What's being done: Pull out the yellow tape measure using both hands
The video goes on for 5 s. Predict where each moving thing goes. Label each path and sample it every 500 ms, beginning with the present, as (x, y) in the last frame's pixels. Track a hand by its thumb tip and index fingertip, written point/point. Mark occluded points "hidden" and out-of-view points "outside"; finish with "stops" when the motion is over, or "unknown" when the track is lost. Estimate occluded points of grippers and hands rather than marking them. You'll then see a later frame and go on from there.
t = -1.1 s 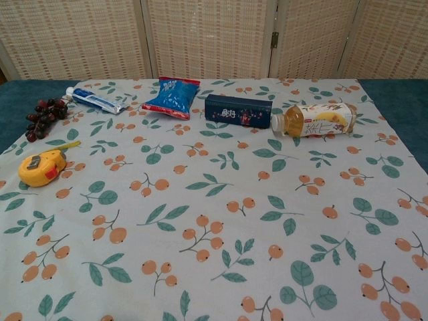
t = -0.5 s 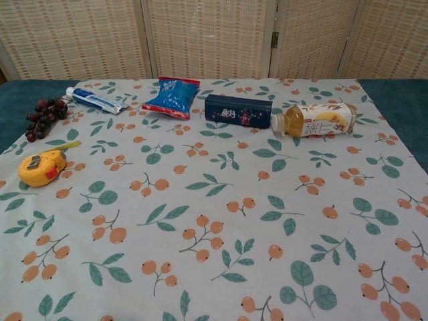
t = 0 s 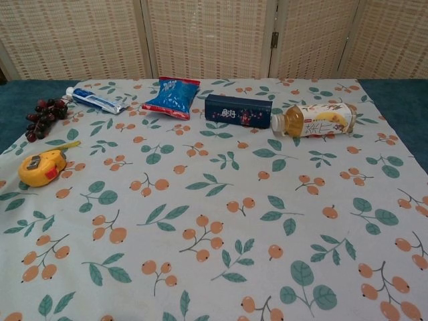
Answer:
yellow tape measure: (42, 167) (42, 167) (42, 167) (42, 167) (43, 167) (47, 163) (64, 152) (96, 129) (146, 102) (173, 100) (190, 100)
left robot hand: outside (21, 174)/(38, 119) (30, 187)/(41, 143) (39, 188)/(41, 153) (36, 185)/(35, 156) (40, 181)/(36, 153) (56, 170)/(50, 142) (89, 150)/(83, 119) (136, 127)/(133, 88) (162, 126)/(159, 84) (178, 126)/(175, 84)
right robot hand: outside outside outside outside outside outside outside outside (342, 93)/(313, 54) (264, 95)/(242, 68) (237, 101)/(220, 77)

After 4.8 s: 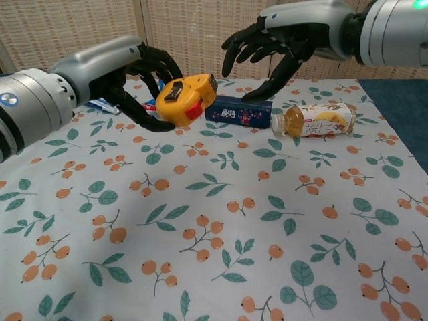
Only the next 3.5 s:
yellow tape measure: (186, 100) (195, 100) (191, 103) (189, 105) (189, 106) (169, 108) (134, 119) (122, 120)
left robot hand: (175, 126)/(171, 84) (184, 126)/(181, 84) (179, 128)/(175, 86) (177, 130)/(174, 88) (176, 132)/(173, 90) (157, 133)/(154, 94) (123, 142)/(120, 107) (112, 142)/(110, 108)
right robot hand: (243, 99)/(225, 76) (227, 103)/(214, 79) (229, 108)/(219, 85) (228, 108)/(227, 89) (224, 96)/(228, 90) (241, 86)/(245, 81) (299, 75)/(303, 67) (370, 58)/(376, 48)

